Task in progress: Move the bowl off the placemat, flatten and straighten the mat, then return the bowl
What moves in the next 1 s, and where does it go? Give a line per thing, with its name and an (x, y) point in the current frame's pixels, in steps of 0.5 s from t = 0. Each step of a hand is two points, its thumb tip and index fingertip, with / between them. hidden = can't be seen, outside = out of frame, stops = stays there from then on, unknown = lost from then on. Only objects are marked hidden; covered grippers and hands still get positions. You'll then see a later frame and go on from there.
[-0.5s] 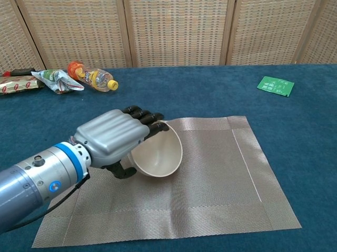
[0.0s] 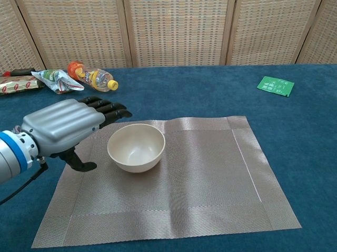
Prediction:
silver and black robot hand: (95, 165)/(130, 114) (23, 140)/(49, 73) outside

